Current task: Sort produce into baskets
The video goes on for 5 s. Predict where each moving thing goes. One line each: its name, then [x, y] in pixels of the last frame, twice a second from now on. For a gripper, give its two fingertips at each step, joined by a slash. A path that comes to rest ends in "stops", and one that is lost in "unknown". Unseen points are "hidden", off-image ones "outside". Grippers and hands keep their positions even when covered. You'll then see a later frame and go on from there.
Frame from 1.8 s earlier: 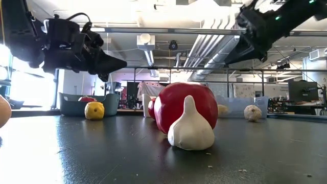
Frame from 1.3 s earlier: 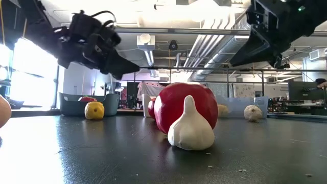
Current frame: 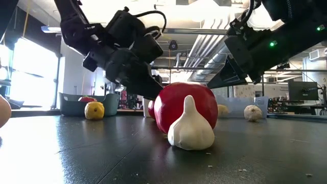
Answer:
yellow lemon: hidden [203, 116] [203, 116] [203, 116] [204, 92] [205, 68] [214, 65] [209, 71] [225, 77] [242, 86] [240, 95]
left gripper: [173, 101]/[168, 102] [171, 106]/[166, 106] [171, 106]/[166, 106] [166, 104]/[161, 105] [164, 87]/[164, 91] [163, 70]/[167, 77] [170, 62]/[172, 69] [171, 65]/[171, 71] stops
right gripper: [208, 88]/[206, 85] [208, 93]/[205, 88] [202, 80]/[189, 75] [213, 109]/[198, 104] [209, 89]/[203, 84] [206, 68]/[208, 63] [213, 66]/[218, 62] [207, 72]/[214, 68] [224, 77]/[232, 76] [239, 86]/[249, 86] [236, 95]/[247, 94]

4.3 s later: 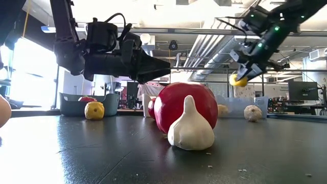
yellow lemon: [238, 80] [243, 93] [237, 98] [238, 107] [238, 110] stops
left gripper: [171, 65]/[171, 72] [171, 65]/[171, 72] [171, 65]/[171, 72] [171, 67]/[171, 74] [170, 65]/[170, 72] [162, 61]/[161, 68] [126, 59]/[122, 65] [87, 54]/[80, 59] outside outside outside
right gripper: [237, 80]/[246, 80] [240, 93]/[251, 92] [234, 98]/[244, 97] [237, 102]/[250, 102] [233, 96]/[244, 96] [227, 86]/[230, 85] [221, 85]/[222, 84] [216, 84]/[215, 82] stops

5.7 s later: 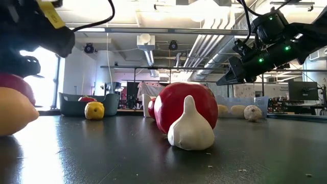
round red apple: [8, 101] [53, 104] [66, 105] [64, 104] [60, 104] [61, 104] [64, 104] [67, 103] [72, 95] [78, 87] [82, 83]
left gripper: [0, 106]/[3, 102] [26, 113]/[38, 109] [19, 108]/[36, 107] [2, 97]/[18, 98] [17, 91]/[36, 92] [45, 90]/[65, 91] [57, 92]/[74, 94] [59, 95]/[75, 96] [66, 91]/[79, 91] [74, 87]/[82, 86] [79, 82]/[86, 83]

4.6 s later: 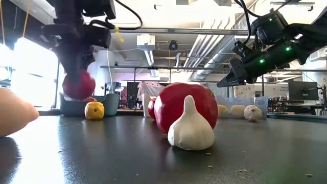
round red apple: [79, 85] [81, 84] [79, 90] [78, 95] [78, 96] [81, 97] [85, 98] hidden hidden hidden hidden
left gripper: [75, 86]/[83, 85] [78, 83]/[86, 85] [74, 87]/[86, 90] [76, 94]/[87, 95] [76, 94]/[87, 96] [80, 95]/[90, 96] [85, 95]/[92, 97] [92, 91]/[98, 91] [99, 86]/[104, 84] [108, 81]/[112, 78] [125, 75]/[125, 74]

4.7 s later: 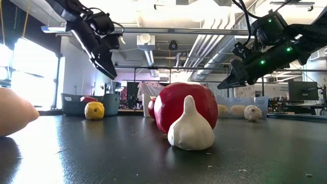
pinkish garlic bulb: hidden hidden hidden hidden hidden hidden hidden hidden [175, 59] [167, 72] [158, 85]
left gripper: [113, 79]/[117, 76] [133, 72]/[131, 72] [133, 53]/[137, 72] [173, 63]/[169, 73] [198, 93]/[176, 100] [193, 104]/[176, 106] [200, 105]/[191, 106] [193, 98]/[186, 100] [180, 58]/[173, 58] [173, 72]/[164, 71] [165, 85]/[155, 83]

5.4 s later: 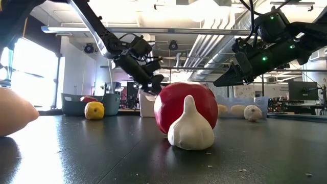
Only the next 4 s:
wrinkled yellow lemon: [95, 111] [95, 111] [95, 111] [95, 111] [95, 111] [95, 111] [95, 111] [93, 111] [115, 101]
left gripper: [158, 96]/[148, 94] [163, 74]/[156, 74] [155, 57]/[150, 58] [129, 48]/[127, 50] [124, 51]/[122, 53] [123, 48]/[122, 50] [115, 44]/[113, 47] [112, 44]/[111, 47] [113, 47]/[112, 49]
right gripper: [215, 87]/[213, 83] [216, 85]/[212, 81] [209, 76]/[205, 72] [187, 60]/[182, 55] [143, 81]/[133, 77] [105, 82]/[119, 85] [82, 98]/[104, 100] [81, 110]/[100, 108] [107, 104]/[121, 100]

